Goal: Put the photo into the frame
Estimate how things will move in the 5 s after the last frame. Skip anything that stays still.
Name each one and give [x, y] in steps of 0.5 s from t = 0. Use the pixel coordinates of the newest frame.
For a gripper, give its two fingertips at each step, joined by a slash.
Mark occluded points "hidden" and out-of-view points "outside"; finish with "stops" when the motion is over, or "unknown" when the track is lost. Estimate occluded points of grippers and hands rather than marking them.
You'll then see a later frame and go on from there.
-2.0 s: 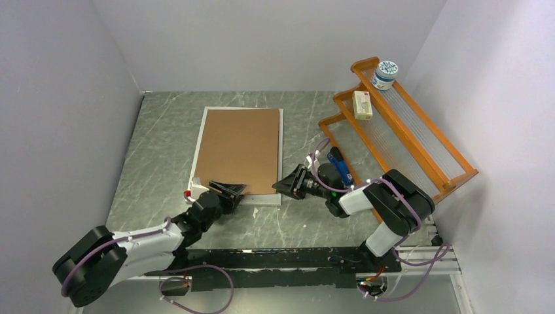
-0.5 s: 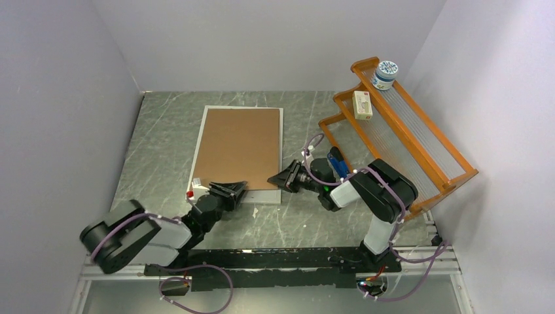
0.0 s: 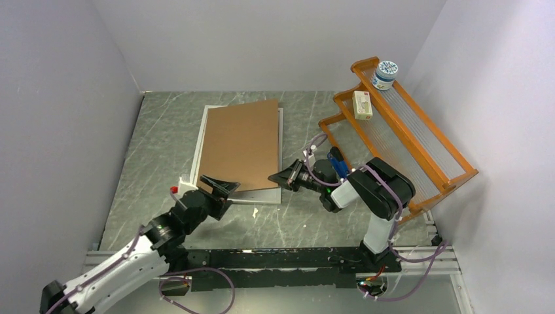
brown backing board: [240, 145] [242, 144] [241, 139] [240, 137] [238, 138] [234, 135] [240, 134] [242, 137] [244, 140] stops
white picture frame: [238, 152] [238, 152] [238, 152] [238, 152] [238, 152] [239, 152] [242, 150] [243, 150] [245, 149] [246, 148] [249, 147]
robot's left gripper: [231, 200]/[238, 183] [206, 173]/[223, 158] [196, 168]/[205, 152] [204, 157]/[206, 152] [203, 148]/[203, 148] [201, 146]/[201, 146] [209, 146]/[209, 146] [209, 151]/[209, 151] [213, 155]/[213, 154] stops
robot's right gripper: [269, 177]/[269, 177] [270, 173]/[270, 173] [272, 168]/[272, 168] [271, 168]/[271, 168] [274, 171]/[276, 181] [285, 168]/[293, 176] [290, 176]/[295, 180] [286, 180]/[290, 183] stops

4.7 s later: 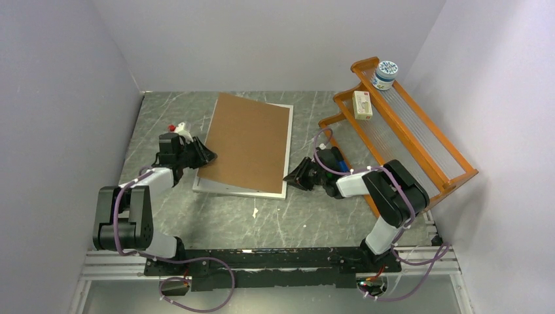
brown backing board: [246, 141] [251, 140] [252, 142] [253, 144] [253, 145] [253, 145] [253, 145] [253, 145] [256, 143] [258, 139] [258, 139]
white picture frame: [247, 147] [251, 146] [253, 145] [253, 145] [253, 145] [253, 145] [253, 145] [253, 145] [256, 143] stops
robot's left gripper: [212, 157]/[216, 156] [214, 154]/[220, 153] [213, 155]/[227, 151] [201, 170]/[220, 166] [201, 164]/[221, 159] [197, 180]/[213, 170] [202, 190]/[217, 179] [204, 186]/[217, 176] [205, 183]/[214, 176] [208, 174]/[218, 168] [201, 174]/[217, 165]
robot's right gripper: [284, 179]/[287, 182] [284, 176]/[290, 180] [282, 176]/[291, 181] [285, 179]/[296, 185] [286, 182]/[298, 186] [284, 164]/[298, 168] [286, 167]/[299, 170] [288, 171]/[301, 174] [289, 172]/[302, 176] stops

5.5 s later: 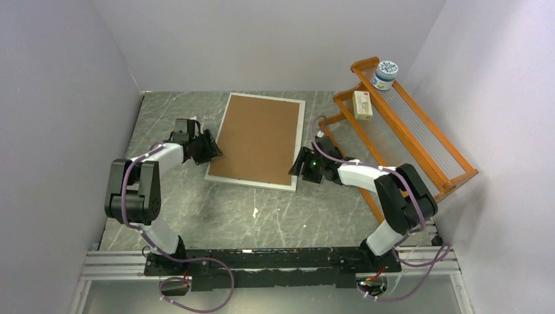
brown backing board: [258, 139] [263, 137] [263, 137] [263, 137] [263, 137] [264, 137] [265, 136] [269, 132] [270, 130] [268, 129] [265, 123]
white picture frame: [258, 140] [263, 138] [263, 138] [263, 138] [263, 138] [264, 138] [266, 137] stops
robot's left gripper: [212, 159]/[222, 154] [218, 156]/[226, 152] [218, 155]/[227, 151] [211, 154]/[224, 148] [217, 160]/[225, 155] [215, 170]/[226, 163] [220, 172]/[226, 165] [225, 161]/[227, 156] [232, 158]/[234, 151] [232, 154]/[232, 154] [231, 147]/[231, 147]
robot's right gripper: [290, 172]/[302, 177] [288, 171]/[300, 177] [289, 171]/[301, 176] [296, 172]/[311, 177] [293, 174]/[308, 178] [292, 174]/[306, 178] [291, 174]/[305, 178] [294, 170]/[308, 175] [290, 173]/[304, 178] [288, 177]/[302, 180] [273, 190]/[288, 183]

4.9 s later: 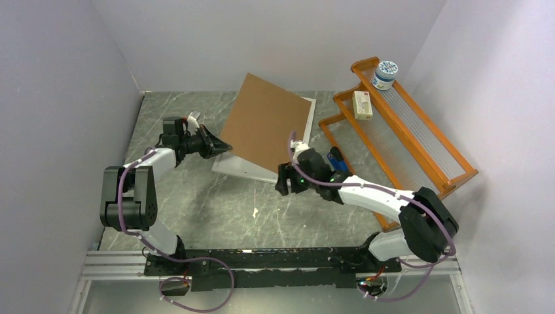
brown backing board: [265, 124] [262, 115] [259, 112] [255, 110] [248, 107] [244, 106] [230, 104] [208, 103] [204, 107] stops
robot's left gripper: [231, 147]/[231, 147] [227, 136]/[227, 136] [223, 135]/[223, 135] [218, 132]/[218, 132] [212, 128]/[212, 128] [207, 127]/[207, 127] [200, 123]/[200, 123] [178, 108]/[178, 108] [175, 108]/[175, 108] stops
robot's right gripper: [276, 187]/[291, 182] [267, 192]/[278, 177] [271, 191]/[277, 177] [269, 189]/[275, 174] [266, 187]/[272, 173] [266, 186]/[273, 171] [268, 192]/[276, 175] [268, 186]/[273, 174] [269, 186]/[273, 177] stops

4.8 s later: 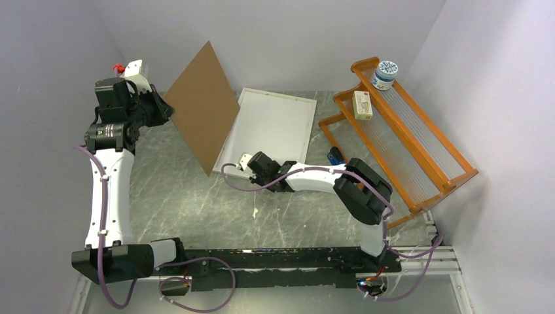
brown backing board: [204, 107] [204, 106] [204, 106] [204, 106] [204, 106] [204, 106] [211, 117] [210, 116] [217, 103] [231, 108] [259, 128]
robot's left gripper: [173, 109]/[173, 109] [173, 108]/[173, 108] [172, 107]/[172, 107] [172, 107]/[172, 107] [172, 107]/[172, 107] [173, 102]/[173, 102] [174, 91]/[174, 91] [164, 87]/[164, 87] [159, 85]/[159, 85] [162, 113]/[166, 103] [165, 144]/[182, 127]
robot's right gripper: [270, 183]/[272, 179] [269, 184]/[271, 179] [266, 184]/[268, 180] [266, 184]/[268, 180] [264, 185]/[270, 175] [256, 179]/[270, 163] [272, 129]/[288, 133] [261, 147]/[267, 164] [257, 134]/[254, 151] [270, 121]/[270, 121] [296, 130]/[296, 130]

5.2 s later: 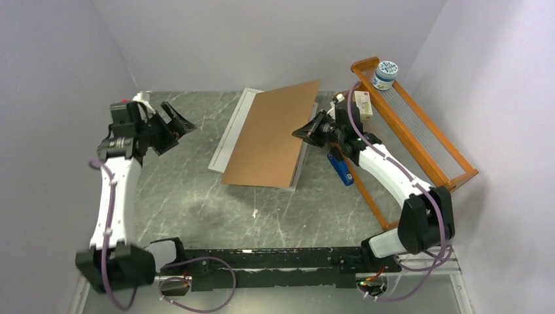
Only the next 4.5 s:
brown backing board: [272, 137] [270, 132] [271, 126] [267, 133] [262, 140] [260, 141] [257, 143] stops
white picture frame: [269, 137] [269, 137] [269, 137] [263, 143] [258, 148] stops
robot's left gripper: [178, 141]/[195, 126] [199, 135]/[209, 126] [207, 144]/[217, 136] [211, 156]/[220, 147] [207, 172]/[217, 162] stops
robot's right gripper: [294, 133]/[294, 134] [295, 122]/[295, 123] [293, 122]/[294, 122] [290, 128]/[290, 128] [287, 137]/[289, 140] [287, 145]/[288, 145] [285, 143]/[285, 143] [280, 147]/[285, 151] [283, 152]/[289, 155] [284, 149]/[287, 150]

